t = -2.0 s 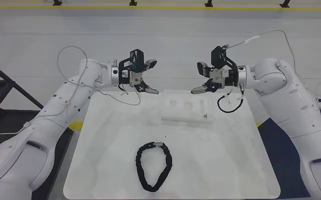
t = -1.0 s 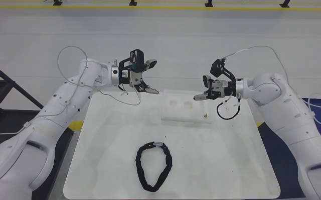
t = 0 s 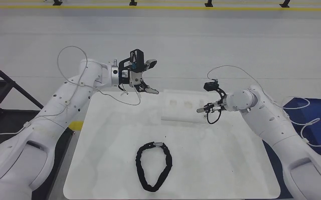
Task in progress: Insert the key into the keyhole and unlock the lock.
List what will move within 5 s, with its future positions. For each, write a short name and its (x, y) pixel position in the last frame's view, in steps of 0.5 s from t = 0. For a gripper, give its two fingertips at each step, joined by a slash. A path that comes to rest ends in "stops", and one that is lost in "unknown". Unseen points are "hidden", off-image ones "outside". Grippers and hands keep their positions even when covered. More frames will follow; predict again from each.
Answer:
small metal key: (206, 116) (206, 116) (206, 116) (206, 116) (205, 116) (204, 114) (203, 110) (201, 99) (197, 94) (200, 91) (205, 87)
robot's right gripper: (196, 111)/(215, 107) (195, 112)/(215, 109) (195, 115)/(216, 111) (195, 115)/(212, 114) (199, 116)/(208, 115) (200, 117)/(205, 117) (203, 113)/(203, 113) (201, 103)/(201, 103) (197, 95)/(197, 95) (203, 90)/(203, 90) (206, 87)/(206, 87)

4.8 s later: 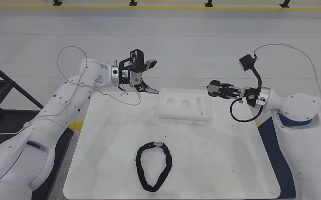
small metal key: (205, 87) (205, 87) (205, 87) (205, 87) (205, 87) (205, 87) (205, 87) (205, 87) (196, 101) (187, 115) (184, 119)
black chain lock: (154, 166) (154, 166) (154, 166) (154, 166) (154, 166) (154, 166) (154, 166) (154, 162) (158, 145) (164, 128) (164, 132)
robot's left gripper: (156, 61)/(159, 94) (156, 80)/(157, 110) (157, 116)/(155, 144) (158, 126)/(153, 153) (157, 128)/(154, 154) (156, 130)/(155, 157) (157, 137)/(157, 154) (160, 139)/(160, 139) (165, 125)/(165, 126) (169, 118)/(169, 120) (169, 119)/(169, 120)
robot's right gripper: (206, 87)/(206, 87) (206, 87)/(206, 87) (206, 87)/(206, 87) (206, 87)/(206, 87) (206, 87)/(206, 87) (206, 87)/(206, 87) (206, 87)/(206, 87) (206, 87)/(206, 87) (197, 103)/(197, 103) (188, 115)/(188, 115) (187, 116)/(187, 116)

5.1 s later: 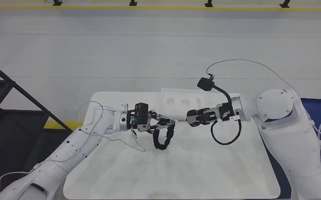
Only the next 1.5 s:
robot's right gripper: (185, 120)/(186, 120) (181, 123)/(181, 123) (180, 123)/(180, 123) (180, 120)/(180, 120)

